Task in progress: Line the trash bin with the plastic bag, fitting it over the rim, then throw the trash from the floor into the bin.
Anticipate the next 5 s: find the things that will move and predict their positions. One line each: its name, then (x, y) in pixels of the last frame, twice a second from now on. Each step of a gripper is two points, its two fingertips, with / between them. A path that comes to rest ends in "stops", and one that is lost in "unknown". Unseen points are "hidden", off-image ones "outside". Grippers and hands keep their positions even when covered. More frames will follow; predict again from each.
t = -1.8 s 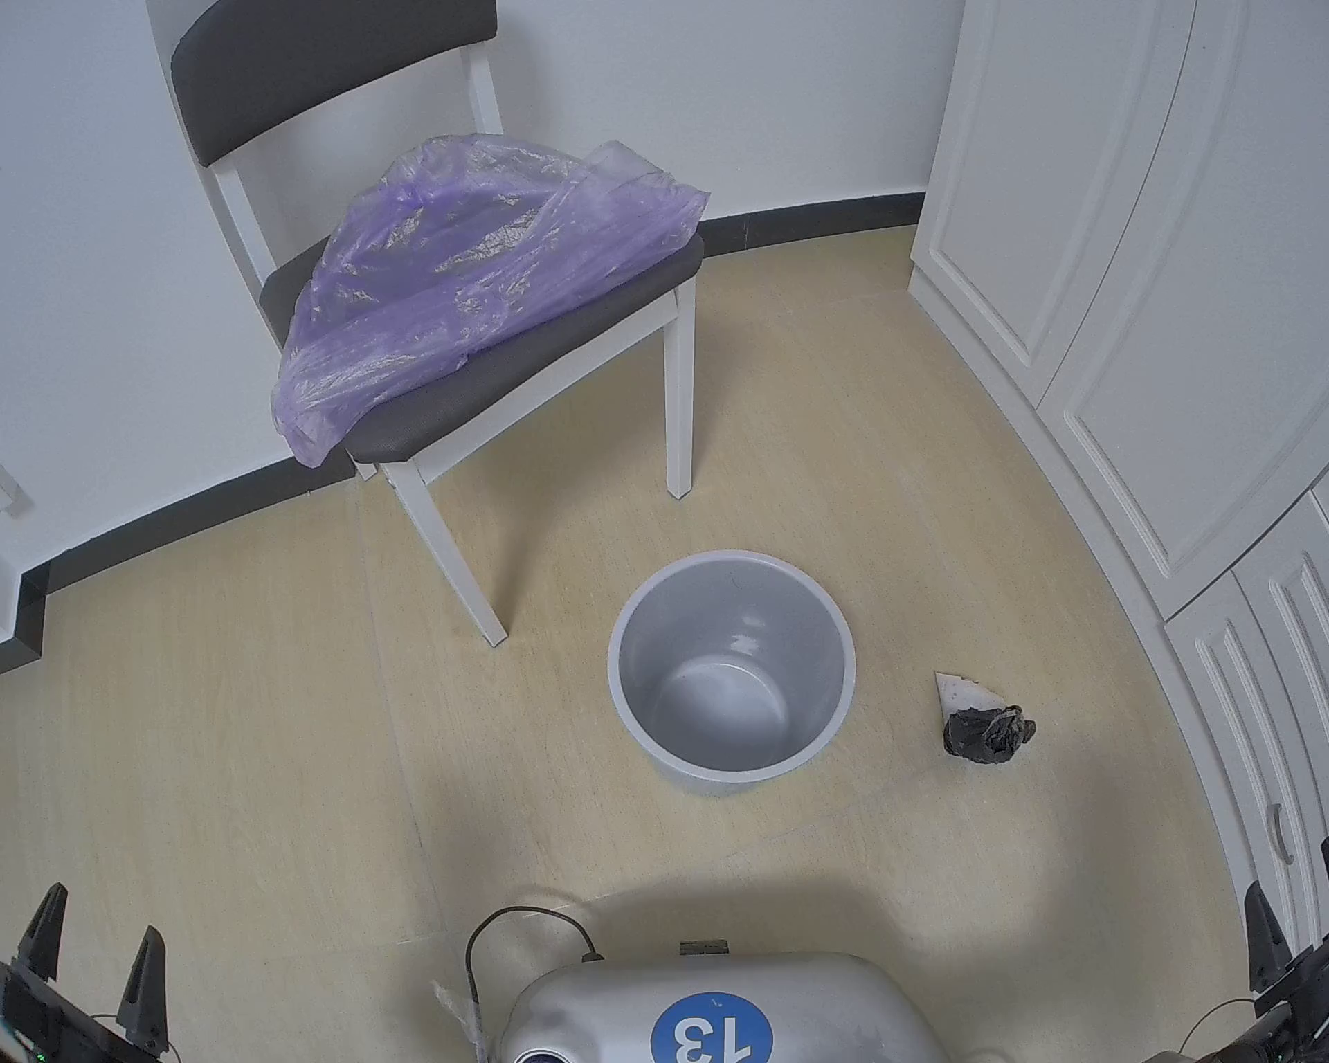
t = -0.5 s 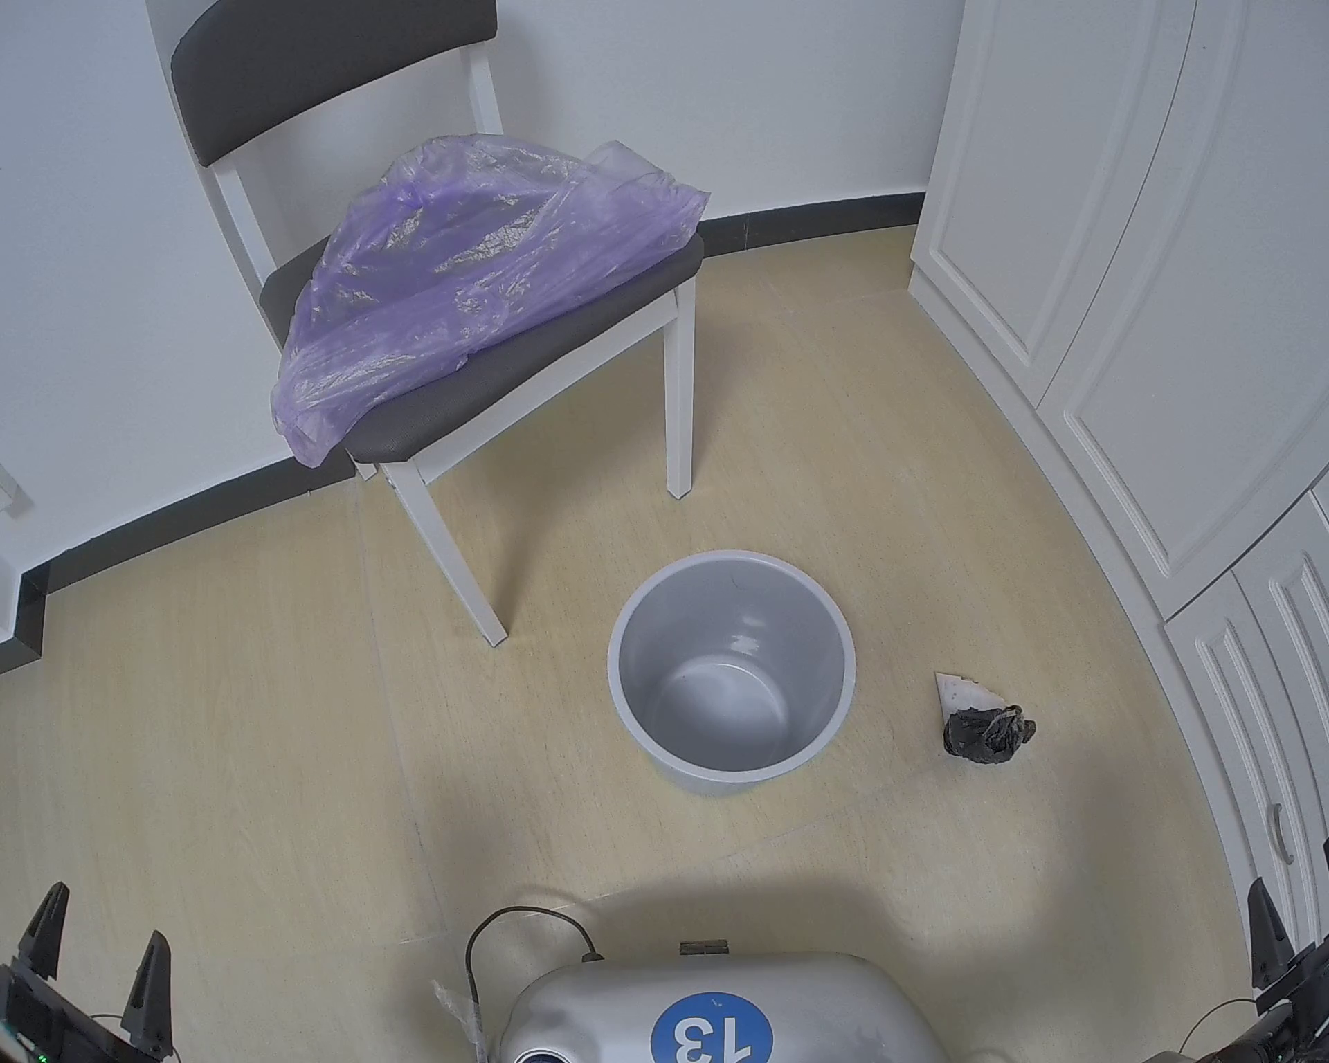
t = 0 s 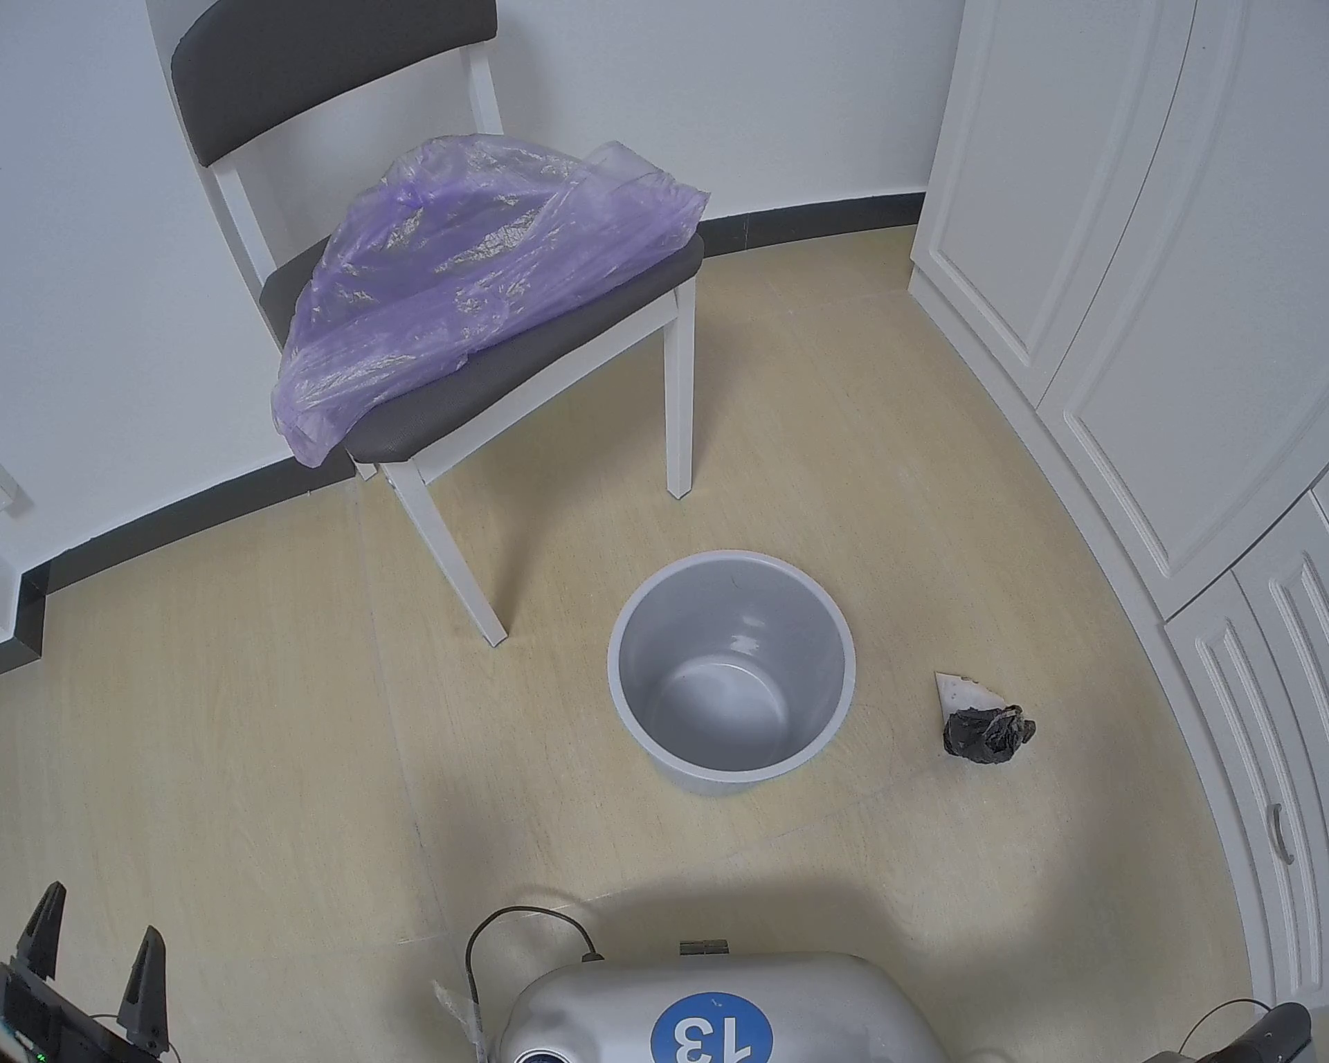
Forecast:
robot's left gripper: (66, 907)/(159, 954) outside/(31, 866) (11, 692)/(98, 737) (105, 578)/(204, 590) (181, 481)/(279, 483) (199, 467)/(297, 469) (225, 440)/(322, 439) (233, 432)/(329, 429) (279, 428)/(284, 428) (298, 375)/(304, 375) (285, 338)/(291, 338)
robot's right gripper: outside outside (1307, 551)/outside (1260, 493)/(1319, 505) (1223, 501)/(1286, 510) (1227, 477)/(1286, 488) (1247, 452)/(1302, 469) (1252, 444)/(1305, 464) (1259, 439)/(1310, 459) (1264, 433)/(1314, 456) (1269, 442)/(1317, 462)

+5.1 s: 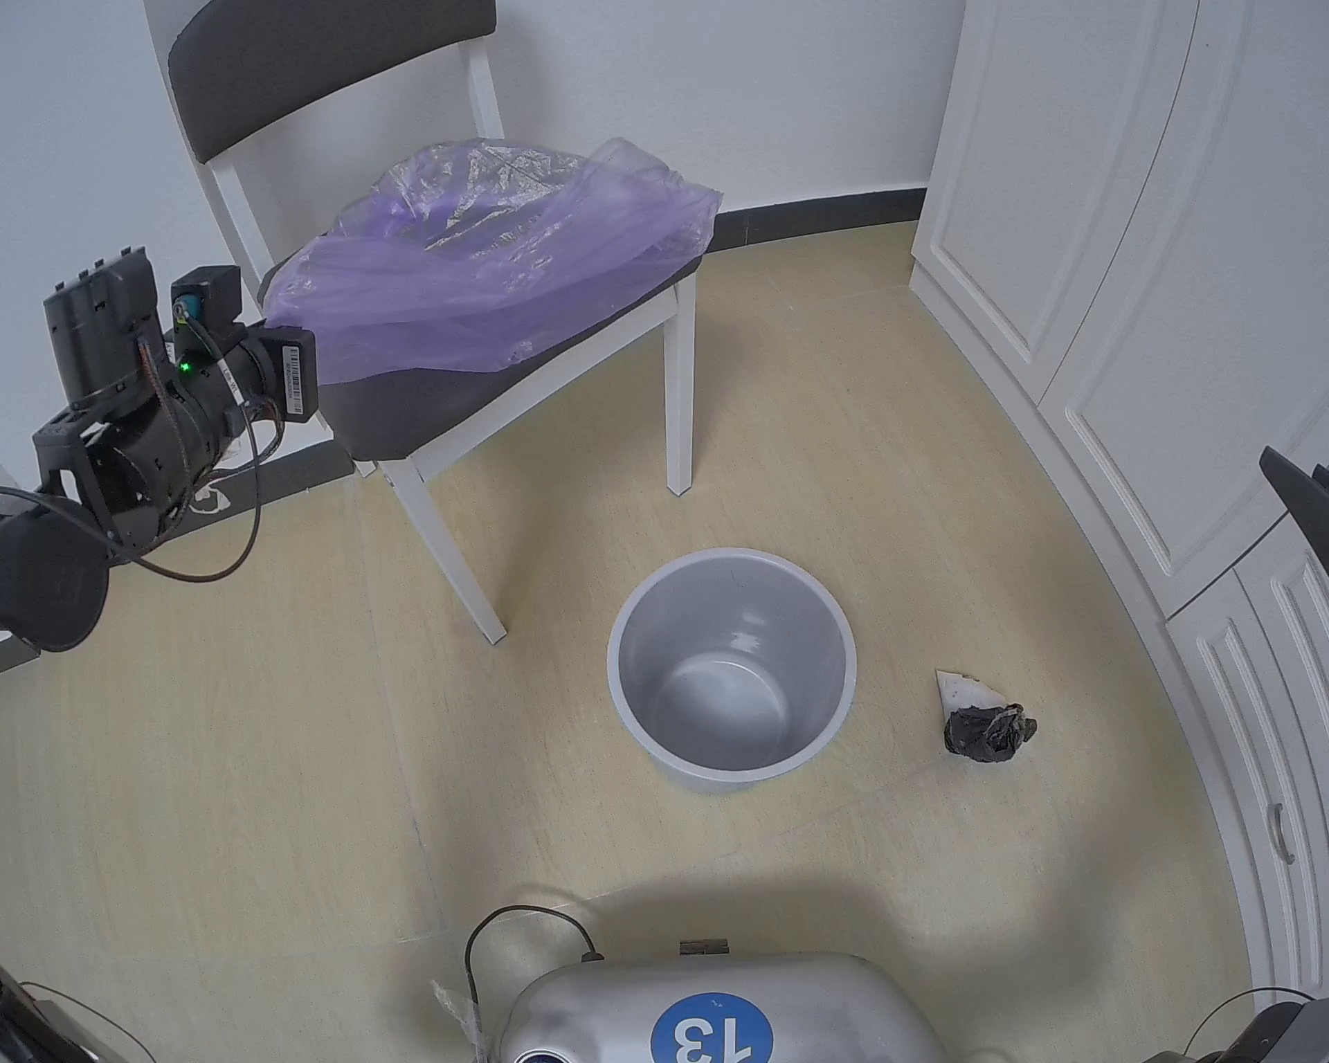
purple plastic bag: (490, 266) (494, 266) (494, 241) (544, 303) (552, 367) (561, 398) (572, 382) (570, 367) (502, 356) (444, 331) (447, 316)
robot's left gripper: (284, 332)/(289, 332) (285, 245)/(291, 246) (333, 157)/(340, 159) (375, 78)/(384, 78) (397, 47)/(407, 47) (442, 11)/(452, 11) outside outside/(406, 0) outside outside outside
robot's right gripper: (1268, 444)/(1316, 464) (1263, 459)/(1310, 473) (1234, 494)/(1283, 497) (1163, 504)/(1223, 516) (1094, 505)/(1173, 525) (1035, 542)/(1124, 555) (985, 606)/(1080, 605) (1012, 598)/(1101, 598) (1025, 635)/(1114, 612) (948, 664)/(1048, 638) (812, 714)/(936, 680)

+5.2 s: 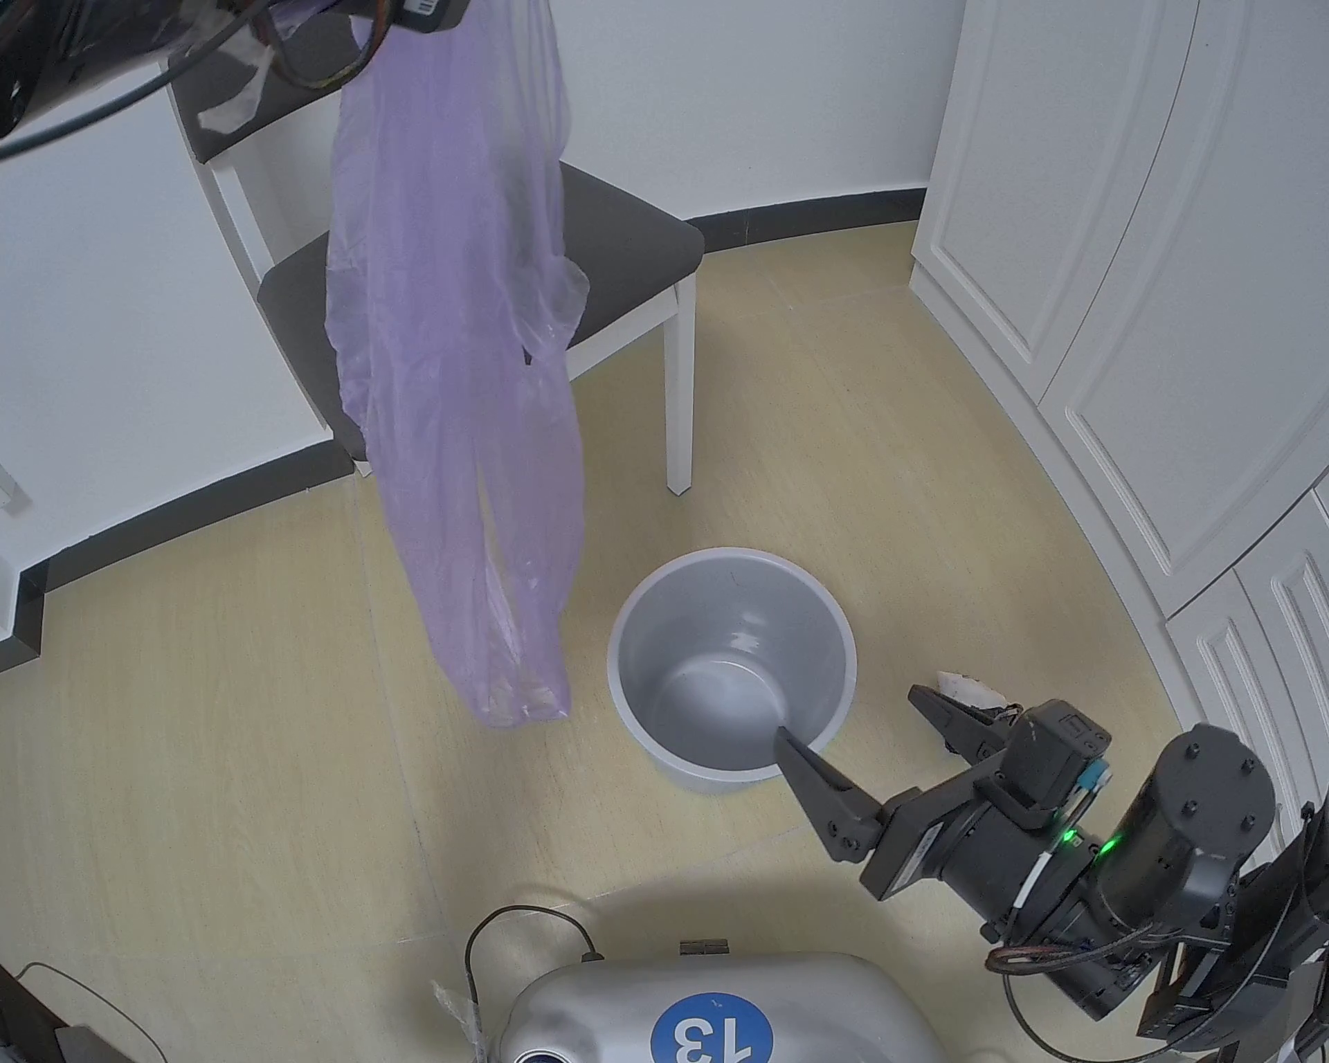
purple plastic bag: (461, 316) (561, 316) (590, 316) (560, 323) (529, 332) (536, 322) (592, 332) (644, 332) (744, 367) (734, 460) (727, 528)
robot's left gripper: outside outside outside outside outside outside outside outside (495, 38)/(504, 43) (502, 216)/(510, 221) (525, 335)/(533, 337)
robot's right gripper: (774, 743)/(904, 701) (796, 745)/(929, 687) (769, 710)/(907, 661) (710, 687)/(838, 671) (644, 708)/(773, 684) (573, 700)/(711, 676) (585, 691)/(720, 673) (726, 684)/(732, 683) (922, 649)/(927, 648) (959, 646)/(964, 645) (973, 595)/(977, 594)

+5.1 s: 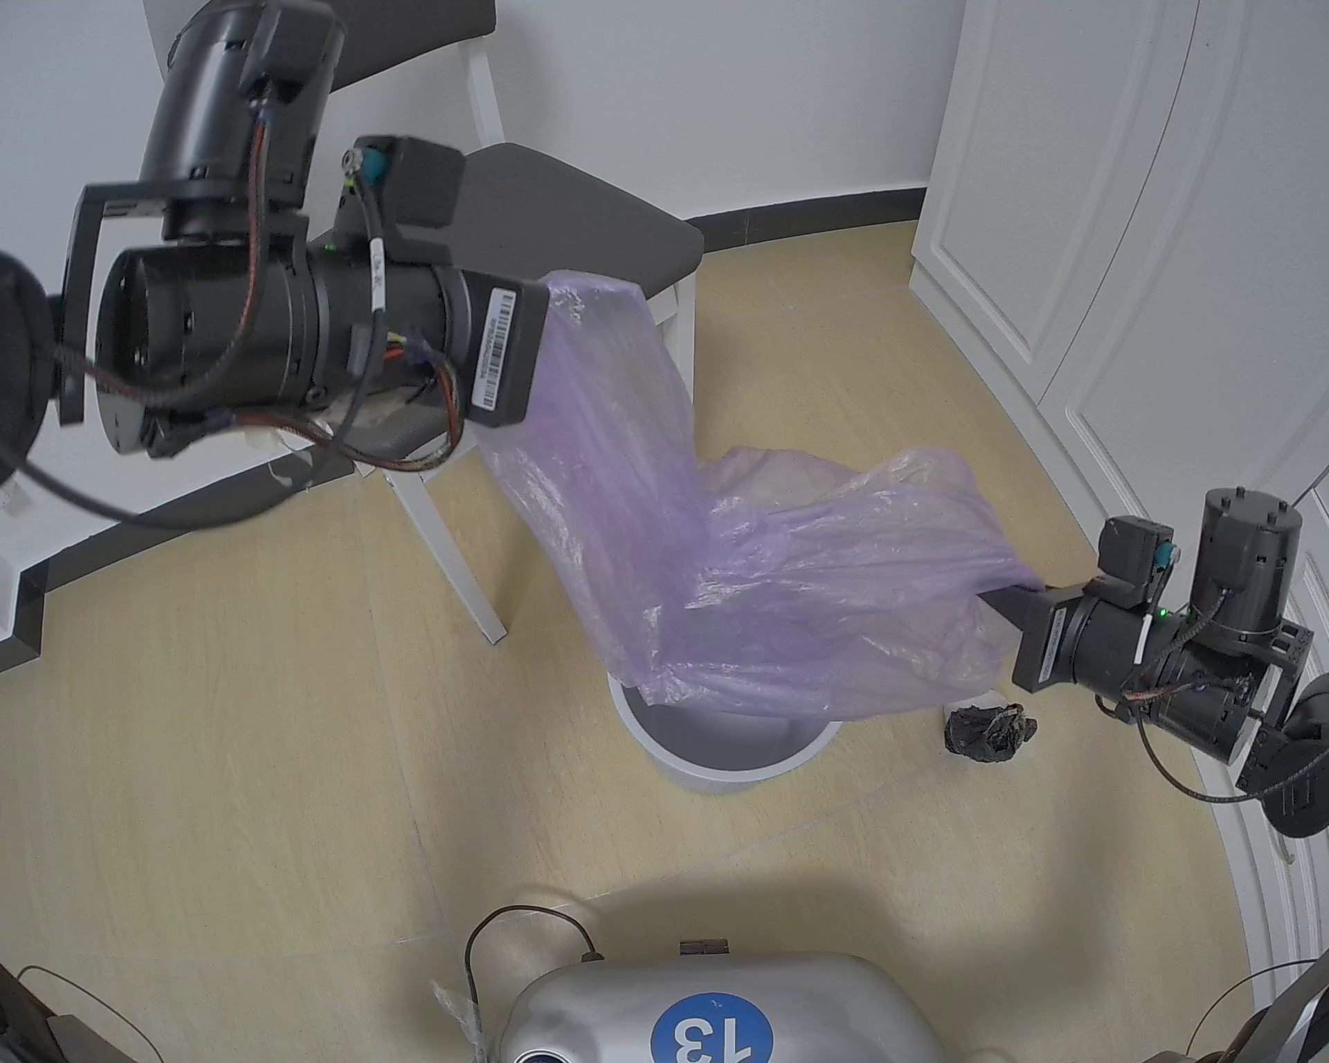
purple plastic bag: (727, 540) (748, 531) (764, 606) (780, 642) (783, 656) (792, 665) (815, 674) (807, 670) (770, 666) (761, 682) (769, 699)
robot's left gripper: (532, 353)/(540, 355) (657, 406)/(665, 407) (718, 514)/(726, 516) (735, 549)/(743, 551) (721, 555)/(727, 557) (699, 561)/(706, 562) (728, 569)/(734, 570) (685, 557)/(691, 557) (607, 570)/(612, 569) (581, 591)/(586, 591) (573, 636)/(578, 636)
robot's right gripper: (974, 567)/(978, 567) (919, 546)/(923, 546) (899, 578)/(903, 578) (892, 619)/(896, 618) (898, 631)/(901, 631) (925, 632)/(928, 632) (950, 640)/(954, 640) (943, 641)/(946, 640) (916, 630)/(919, 630) (928, 663)/(931, 663) (955, 663)/(959, 663)

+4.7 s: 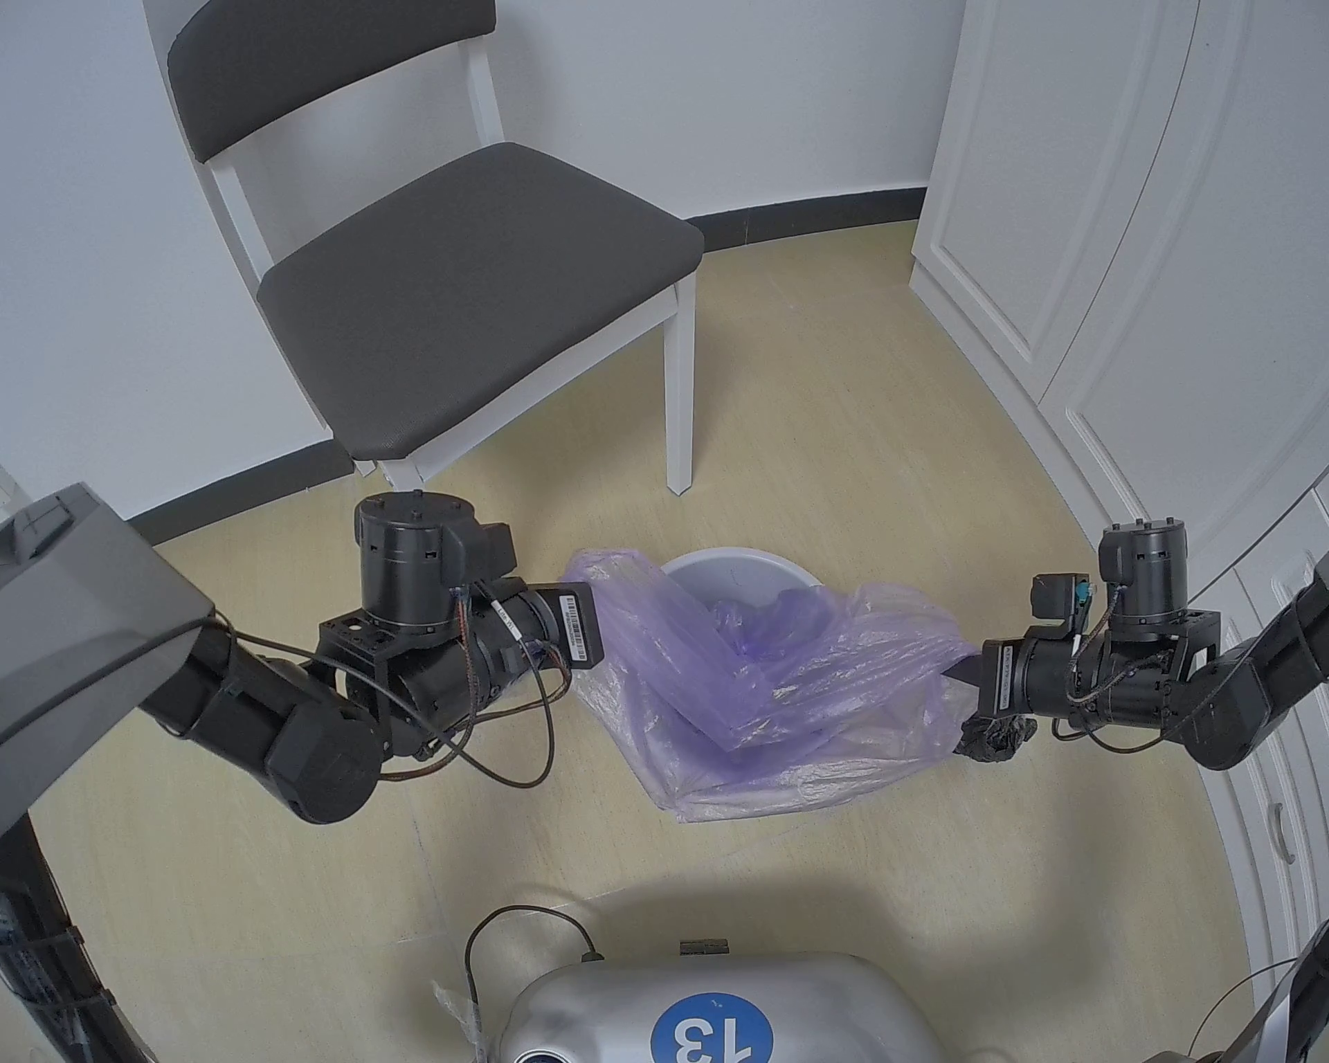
purple plastic bag: (764, 689) (773, 706) (773, 723) (768, 731) (765, 728) (761, 725) (756, 723) (751, 720) (748, 716) (750, 703) (743, 706)
robot's left gripper: (579, 607)/(584, 607) (572, 648)/(577, 648) (559, 694)/(565, 694) (568, 692)/(573, 692) (595, 671)/(601, 671) (551, 725)/(557, 726) (506, 750)/(511, 750) (514, 760)/(519, 761) (523, 701)/(527, 701) (524, 713)/(528, 713) (549, 696)/(553, 695)
robot's right gripper: (941, 663)/(944, 663) (959, 663)/(962, 662) (968, 687)/(971, 685) (957, 696)/(960, 695) (942, 654)/(946, 653) (960, 679)/(963, 678) (982, 709)/(986, 708) (980, 721)/(983, 720) (954, 666)/(957, 666) (964, 657)/(967, 657) (924, 663)/(927, 663)

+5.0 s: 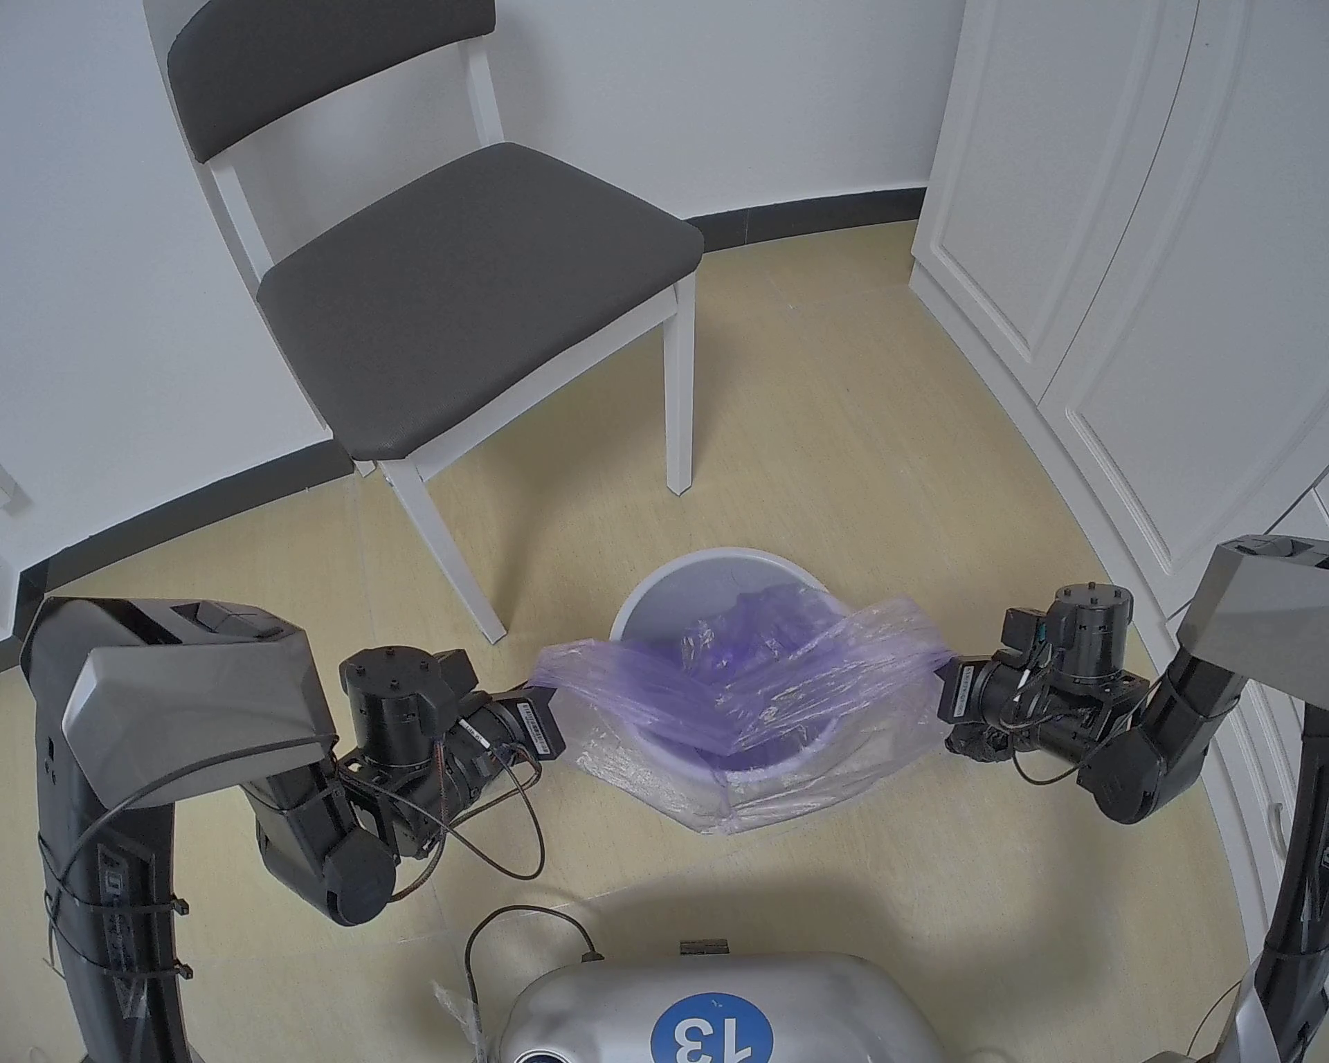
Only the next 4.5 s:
robot's left gripper: (549, 696)/(553, 695) (545, 673)/(550, 673) (547, 668)/(551, 667) (558, 683)/(563, 683) (562, 674)/(567, 673) (555, 657)/(560, 656) (554, 657)/(559, 656) (558, 661)/(563, 661) (560, 673)/(564, 672) (569, 691)/(573, 691)
robot's right gripper: (924, 663)/(927, 663) (913, 664)/(916, 664) (900, 663)/(904, 663) (893, 678)/(897, 678) (897, 698)/(900, 697) (894, 714)/(898, 713) (867, 722)/(941, 702) (903, 701)/(978, 661) (899, 680)/(977, 634) (870, 687)/(951, 640)

